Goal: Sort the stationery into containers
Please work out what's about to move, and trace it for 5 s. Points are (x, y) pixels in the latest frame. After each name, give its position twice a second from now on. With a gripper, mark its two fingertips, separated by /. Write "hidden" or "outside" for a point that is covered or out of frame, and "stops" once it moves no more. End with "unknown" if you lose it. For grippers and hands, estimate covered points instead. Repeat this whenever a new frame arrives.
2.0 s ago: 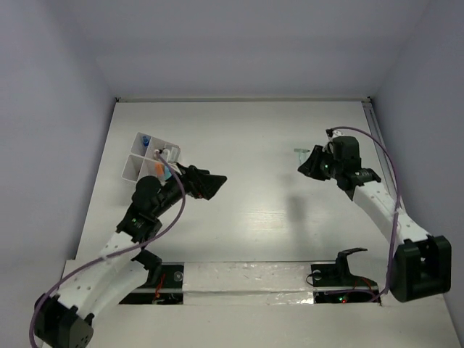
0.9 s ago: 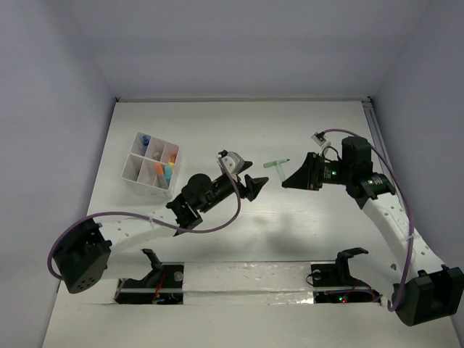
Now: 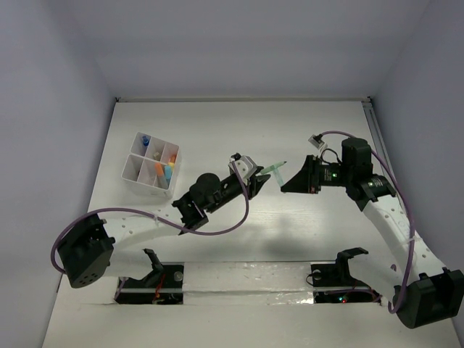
green highlighter: (273, 167) (273, 167) (268, 175) (264, 180) (262, 182) (260, 184) (257, 186) (254, 189) (245, 188) (242, 190) (236, 162)
translucent green highlighter cap: (278, 178) (278, 178) (278, 177) (276, 175) (273, 174) (269, 176) (264, 179) (259, 183) (248, 182) (245, 184) (235, 156)
robot's left gripper: (264, 169)/(268, 173) (266, 172)/(267, 174) (259, 175)/(261, 177) (258, 185)/(259, 187) (256, 188)/(257, 190) (255, 188)/(257, 190) (258, 188)/(259, 190) (252, 191)/(253, 192) (243, 189)/(245, 190) (240, 196)/(241, 197) (239, 157)/(240, 158)
robot's right gripper: (281, 188)/(282, 189) (281, 189)/(282, 189) (287, 175)/(289, 175) (287, 166)/(290, 166) (280, 165)/(283, 165) (279, 167)/(280, 167) (272, 175)/(274, 174) (262, 178)/(264, 178) (247, 181)/(249, 180) (243, 187)/(245, 187) (251, 202)/(257, 199)

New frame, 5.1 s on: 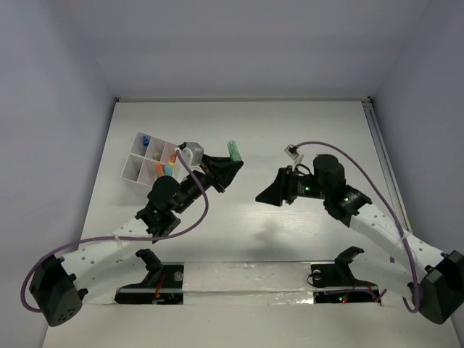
green highlighter: (235, 155) (246, 175) (252, 183) (253, 182) (251, 181) (247, 178) (239, 186) (217, 171) (180, 152) (173, 138) hidden
translucent green highlighter cap: (233, 149) (243, 168) (250, 176) (252, 175) (251, 173) (249, 170) (240, 177) (218, 164) (181, 145) (174, 132) hidden
robot's left gripper: (239, 159)/(240, 160) (250, 183)/(250, 185) (255, 190)/(255, 191) (256, 187)/(257, 189) (253, 185)/(253, 186) (248, 182)/(248, 182) (215, 148)/(223, 153) (187, 140)/(206, 146) (143, 145)/(171, 147) (147, 151)/(176, 152) (145, 151)/(174, 152)
robot's right gripper: (255, 198)/(261, 195) (253, 175)/(257, 163) (246, 171)/(247, 166) (246, 172)/(246, 170) (248, 173)/(249, 172) (245, 169)/(246, 168) (238, 170)/(238, 170) (222, 162)/(223, 162) (180, 139)/(181, 139) (172, 128)/(174, 128) (163, 142)/(175, 140)

